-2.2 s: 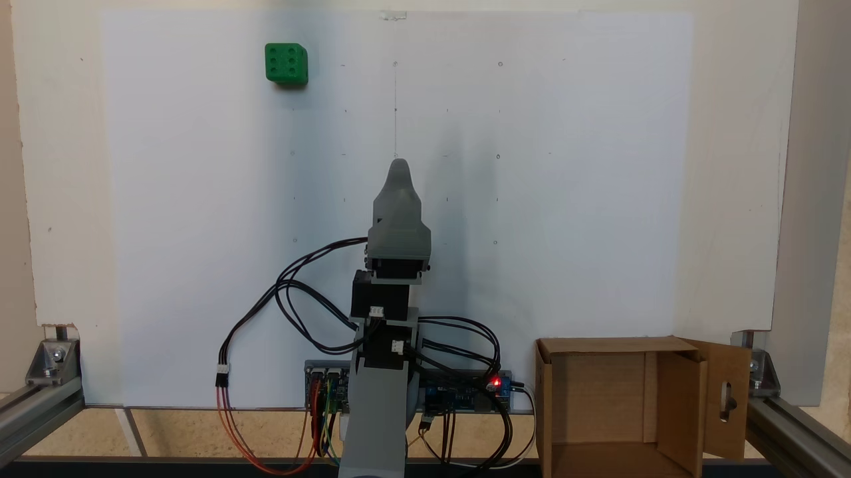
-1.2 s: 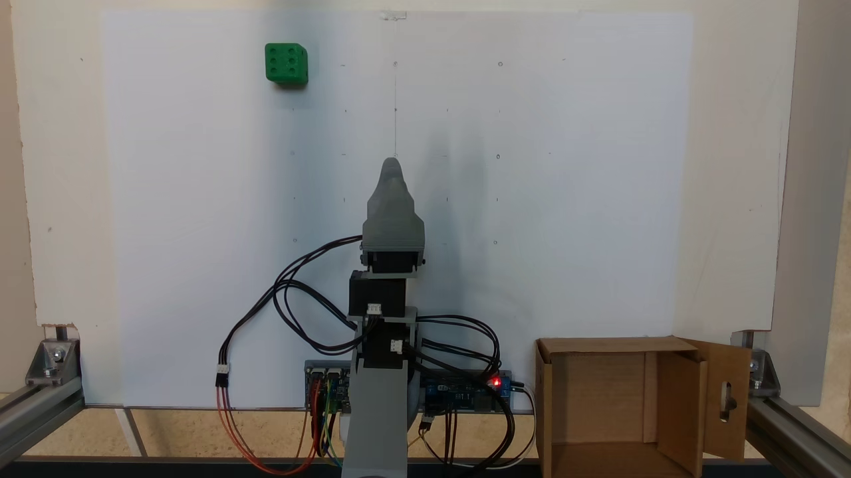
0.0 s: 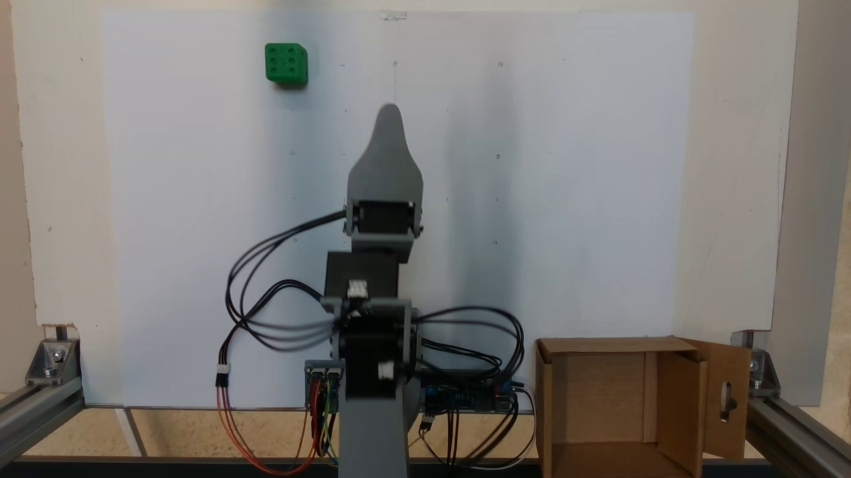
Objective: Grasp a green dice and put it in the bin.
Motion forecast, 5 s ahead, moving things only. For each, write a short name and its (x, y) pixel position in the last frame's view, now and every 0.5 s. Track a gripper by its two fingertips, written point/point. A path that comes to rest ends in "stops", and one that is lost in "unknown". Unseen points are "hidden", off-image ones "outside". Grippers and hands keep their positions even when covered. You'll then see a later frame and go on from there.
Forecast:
gripper: (375, 93)/(375, 109) (324, 63)/(328, 123) (274, 1)/(283, 69) outside/(267, 61) outside/(241, 42) outside/(238, 24) outside/(252, 29) outside/(259, 31) outside/(255, 37) outside/(261, 30) outside/(266, 32)

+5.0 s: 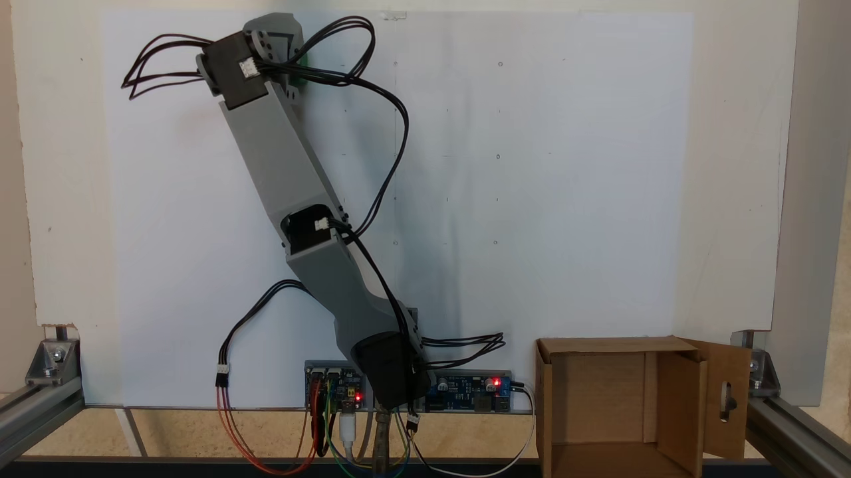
green dice: (286, 65) (286, 65) (287, 66) (308, 86) (406, 169) (503, 253) (585, 326) (607, 359) (620, 377) stops
gripper: outside/(266, 32) outside/(269, 34) outside/(269, 33) (277, 3)/(277, 31) outside/(265, 30) (511, 111)/(492, 136) (693, 351)/(661, 355) (703, 421)/(675, 422) (718, 417)/(673, 419) (781, 280)/(708, 282) (422, 37)/(417, 88)

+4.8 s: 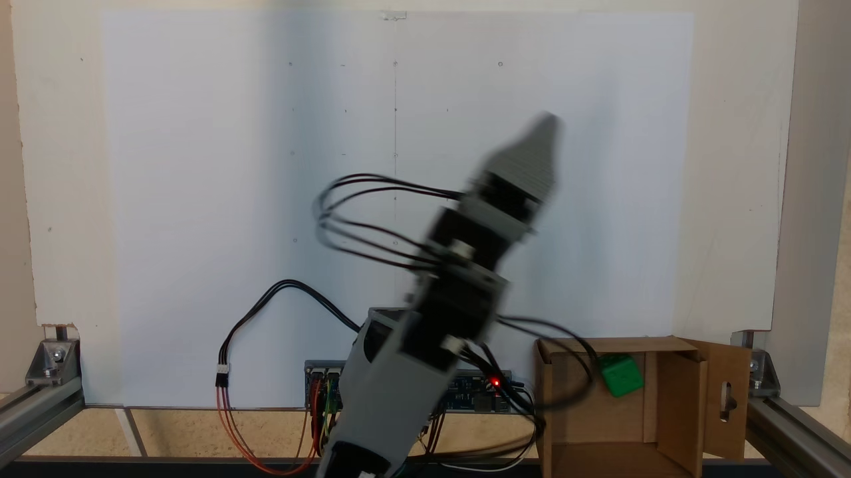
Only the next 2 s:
gripper: (592, 75)/(551, 118) (399, 68)/(400, 100) (401, 124)/(403, 132) (406, 182)/(410, 159) (403, 223)/(409, 189)

